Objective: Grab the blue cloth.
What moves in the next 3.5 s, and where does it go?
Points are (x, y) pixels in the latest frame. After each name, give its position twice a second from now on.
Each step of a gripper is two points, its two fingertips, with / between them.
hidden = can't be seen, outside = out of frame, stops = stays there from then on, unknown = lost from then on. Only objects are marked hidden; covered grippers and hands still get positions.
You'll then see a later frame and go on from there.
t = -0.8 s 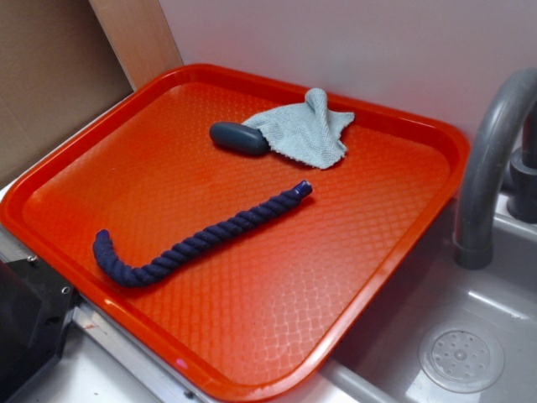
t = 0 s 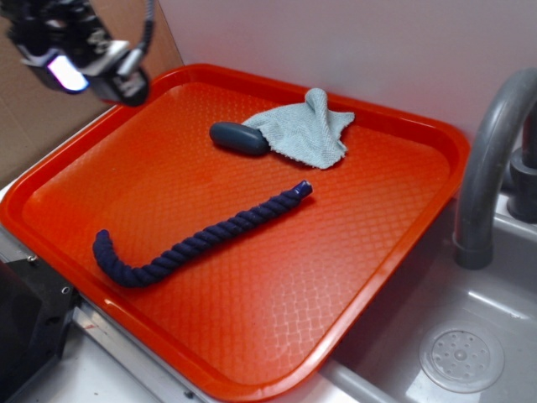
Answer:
light blue cloth: (304, 130) (304, 130) (304, 130) (304, 130) (305, 132) (311, 130) (232, 137) (217, 122)
dark gray capsule: (239, 139) (239, 139) (239, 139) (239, 139) (239, 139) (239, 139) (192, 149) (177, 154)
robot's right gripper: (77, 76)/(125, 81) (144, 102)/(188, 101) (173, 111)/(223, 109) (287, 106)/(346, 97) (319, 121)/(378, 122) (337, 123)/(375, 125) (263, 127)/(279, 127) (210, 78)/(225, 76)

